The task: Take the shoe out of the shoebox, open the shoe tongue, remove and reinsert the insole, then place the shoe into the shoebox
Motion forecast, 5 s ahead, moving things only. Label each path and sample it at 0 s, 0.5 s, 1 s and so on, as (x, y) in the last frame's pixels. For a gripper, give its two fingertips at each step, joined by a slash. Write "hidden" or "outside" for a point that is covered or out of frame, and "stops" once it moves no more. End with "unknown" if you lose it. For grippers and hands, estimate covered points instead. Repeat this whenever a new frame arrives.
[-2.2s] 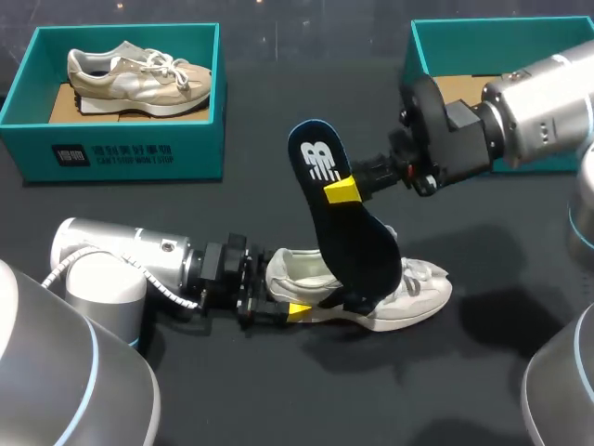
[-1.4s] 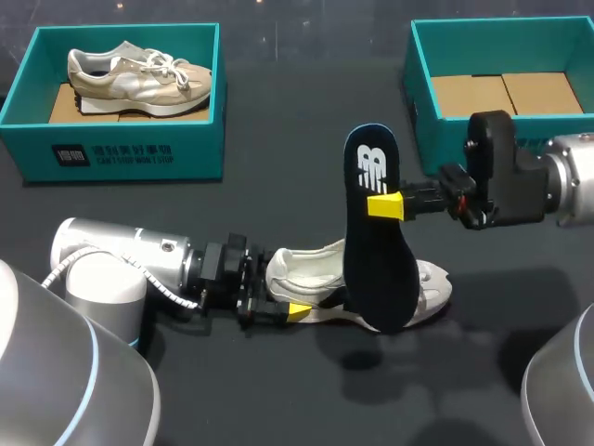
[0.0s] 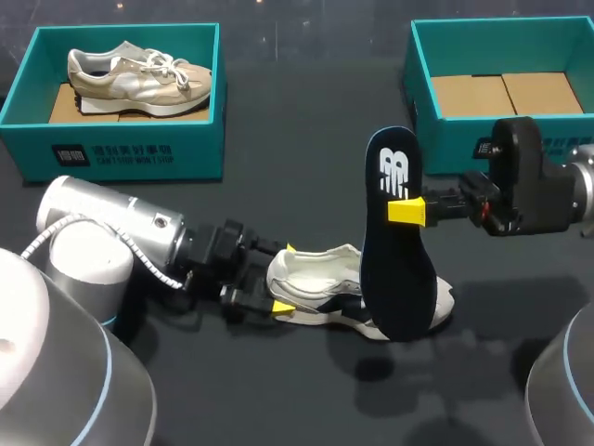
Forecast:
white sneaker: (358, 293) (358, 293) (357, 293) (357, 293) (357, 293) (357, 293) (357, 293) (357, 293) (357, 293) (358, 288) (348, 282)
robot's left gripper: (303, 266)/(295, 309) (291, 264)/(274, 308) (293, 265)/(279, 308) (296, 262)/(287, 307) (298, 253)/(294, 297) (304, 250)/(302, 292) (321, 230)/(318, 274) (338, 236)/(338, 268) (342, 264)/(342, 278) (343, 274)/(342, 275) (340, 246)/(339, 247)

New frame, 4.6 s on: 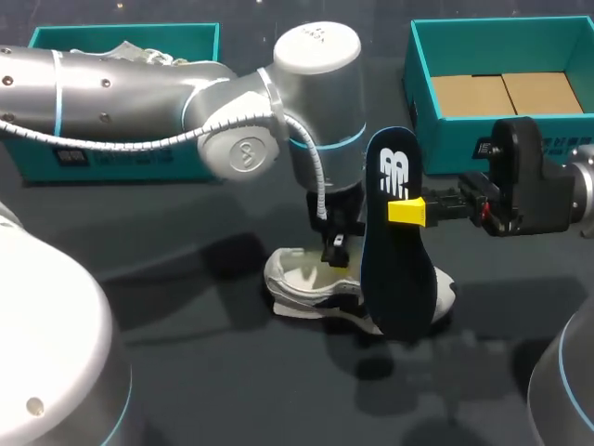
white sneaker: (358, 287) (345, 281) (332, 275) (321, 271) (320, 274) (330, 278) (339, 282) stops
robot's left gripper: (343, 272)/(343, 273) (340, 247)/(339, 248) (330, 244)/(329, 245) (328, 246)/(327, 247) (329, 255)/(327, 255) (342, 260)/(341, 260) (350, 265)/(348, 265) (373, 260)/(348, 261) (387, 214)/(336, 225) (391, 177)/(343, 200) (385, 158)/(344, 188)

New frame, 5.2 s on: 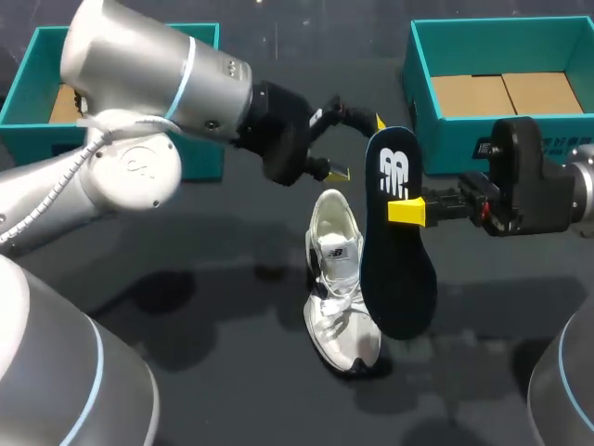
black and blue insole: (396, 237) (433, 197) (446, 172) (444, 159) (437, 153) (426, 149) (411, 147) (396, 147) (396, 146) (396, 144) (372, 146)
robot's left gripper: (385, 141)/(350, 174) (371, 103)/(353, 146) (368, 105)/(354, 148) (371, 109)/(357, 152) (378, 112)/(364, 154) (383, 115)/(369, 159) (387, 127)/(379, 156) (390, 131)/(386, 147) (392, 135)/(390, 142) (393, 137)/(392, 140) (368, 138)/(367, 141)
robot's right gripper: (387, 212)/(386, 211) (432, 161)/(430, 160) (438, 133)/(436, 133) (441, 119)/(440, 120) (426, 111)/(425, 112) (419, 105)/(419, 107) (400, 104)/(400, 107) (383, 108)/(383, 110) (378, 107)/(378, 109) (379, 106)/(379, 108) (403, 99)/(397, 127)

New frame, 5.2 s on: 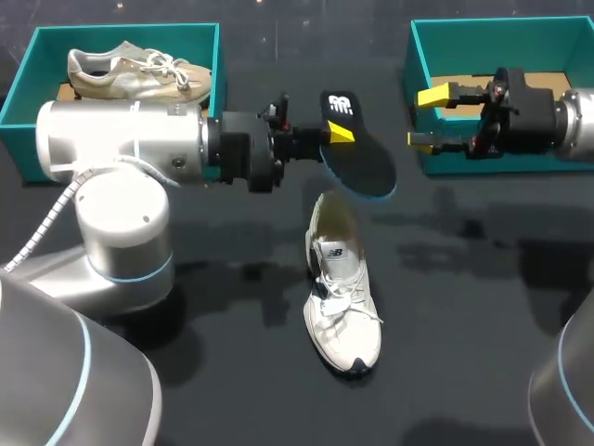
black and blue insole: (355, 148) (323, 142) (333, 121) (332, 110) (338, 120) (331, 126) (334, 136) (338, 145) (340, 150) stops
robot's left gripper: (351, 141)/(350, 144) (320, 140)/(319, 144) (330, 131)/(330, 135) (328, 123)/(328, 125) (337, 126)/(338, 126) (332, 122)/(333, 121) (333, 127)/(334, 124) (338, 132)/(339, 130) (341, 137)/(342, 134) stops
robot's right gripper: (418, 102)/(409, 137) (425, 103)/(415, 139) (425, 103)/(415, 139) (425, 103)/(415, 139) (425, 103)/(415, 139) (425, 103)/(415, 139) (425, 103)/(419, 140) (435, 73)/(447, 119) (411, 46)/(447, 90) (369, 33)/(425, 64) (331, 40)/(399, 51)

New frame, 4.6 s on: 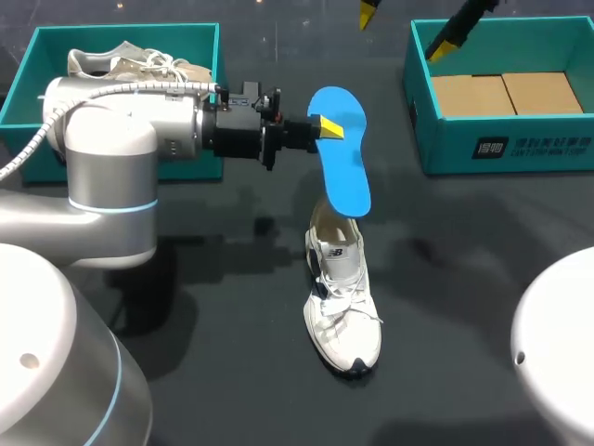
black and blue insole: (341, 151) (341, 151) (341, 151) (341, 151) (341, 151) (341, 151) (340, 151) (340, 149) (335, 138) (332, 117) (331, 107)
robot's left gripper: (342, 137)/(342, 134) (342, 137)/(342, 134) (342, 137)/(343, 134) (342, 137)/(343, 134) (342, 137)/(342, 134) (342, 137)/(343, 134) (342, 137)/(343, 134) (342, 136)/(342, 134) (337, 126)/(337, 123) (334, 113)/(334, 112) (333, 115)/(333, 115)
robot's right gripper: (360, 31)/(420, 59) (323, 42)/(392, 50) (301, 48)/(371, 45) (321, 49)/(390, 55) (366, 60)/(430, 79) (390, 75)/(443, 104) (400, 90)/(439, 131) (409, 97)/(432, 144) (416, 104)/(426, 152) (422, 110)/(425, 159) (423, 110)/(426, 159)

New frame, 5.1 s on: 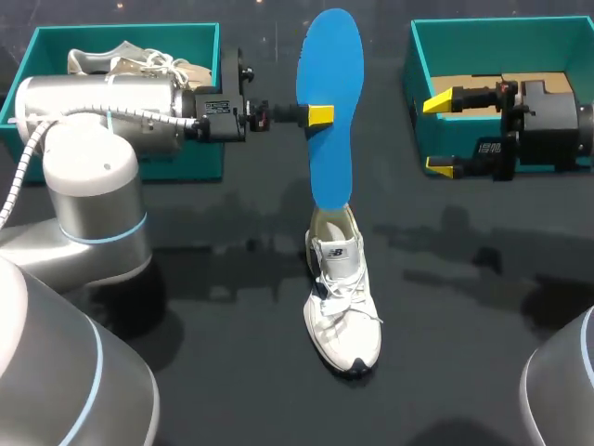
black and blue insole: (330, 105) (330, 101) (332, 101) (333, 106) (332, 114) (332, 116) (331, 117) (328, 123) (326, 127) (334, 129) (343, 127)
robot's left gripper: (332, 113)/(333, 114) (331, 117)/(331, 119) (332, 118)/(332, 122) (332, 115)/(332, 119) (331, 116)/(331, 119) (331, 107)/(331, 110) (332, 110)/(332, 113) (327, 117)/(327, 120) (325, 122)/(325, 125) (334, 123)/(334, 126) (344, 120)/(343, 123)
robot's right gripper: (423, 111)/(426, 160) (422, 110)/(425, 159) (422, 110)/(425, 159) (422, 110)/(425, 159) (422, 110)/(425, 159) (422, 110)/(425, 159) (422, 110)/(425, 159) (422, 110)/(425, 159) (416, 111)/(420, 158) (389, 115)/(394, 157) (368, 121)/(372, 145)

